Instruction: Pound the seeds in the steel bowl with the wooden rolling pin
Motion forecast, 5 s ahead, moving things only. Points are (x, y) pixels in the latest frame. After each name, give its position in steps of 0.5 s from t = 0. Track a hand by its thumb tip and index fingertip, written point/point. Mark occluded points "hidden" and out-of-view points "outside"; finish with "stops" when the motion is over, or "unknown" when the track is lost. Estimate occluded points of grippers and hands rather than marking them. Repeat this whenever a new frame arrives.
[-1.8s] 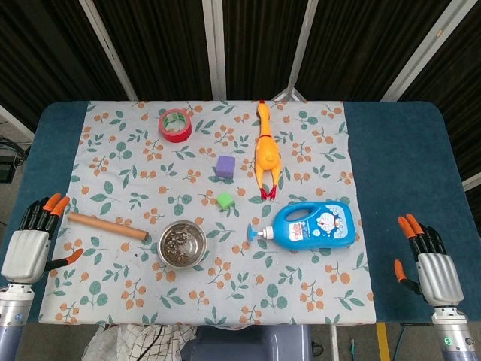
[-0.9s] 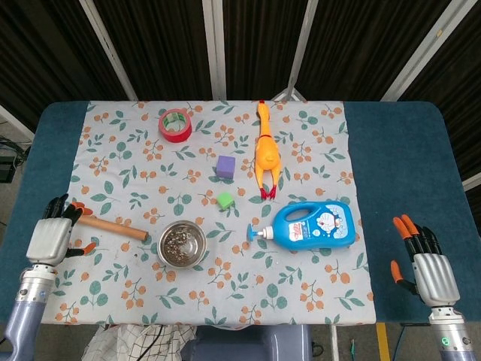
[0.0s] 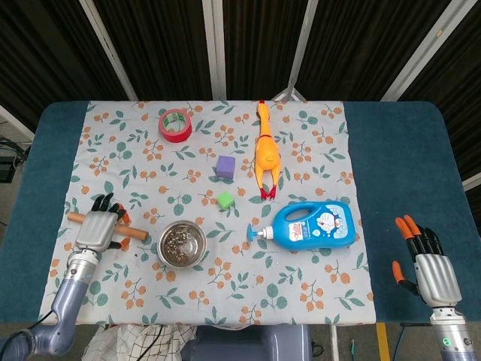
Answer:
wooden rolling pin: (107, 226) (108, 226) (108, 229) (109, 243) (112, 242) (112, 229) (141, 211) (171, 224) (194, 233) (191, 231) (187, 232)
left robot hand: (127, 245)/(128, 222) (135, 240)/(134, 224) (138, 238)/(136, 226) (142, 238)/(137, 228) (144, 235)/(139, 225) (143, 220)/(137, 211) (161, 203)/(153, 193) (184, 221)/(180, 208) (201, 233)/(199, 219) (195, 228)/(193, 216) (191, 231)/(189, 218)

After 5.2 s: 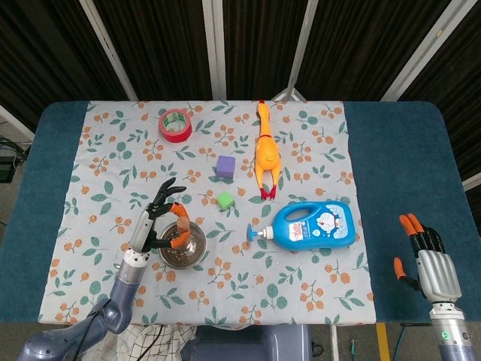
wooden rolling pin: (185, 233) (184, 235) (187, 234) (187, 233) (184, 232) (183, 230) (185, 234) (184, 234) (181, 228) (138, 205) (106, 208)
left robot hand: (189, 232)/(186, 219) (189, 235)/(187, 221) (191, 233)/(190, 220) (191, 232)/(189, 218) (188, 230)/(185, 217) (187, 229)/(185, 216) (190, 233)/(187, 219) (188, 234)/(185, 220) (186, 228)/(183, 213) (164, 208)/(159, 195) (138, 209)/(135, 198)

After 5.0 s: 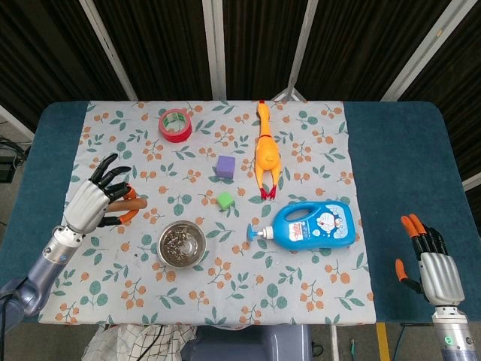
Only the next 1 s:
wooden rolling pin: (106, 208) (98, 237) (92, 246)
left robot hand: (138, 209)/(135, 198) (129, 241)/(129, 229) (125, 250)/(123, 238)

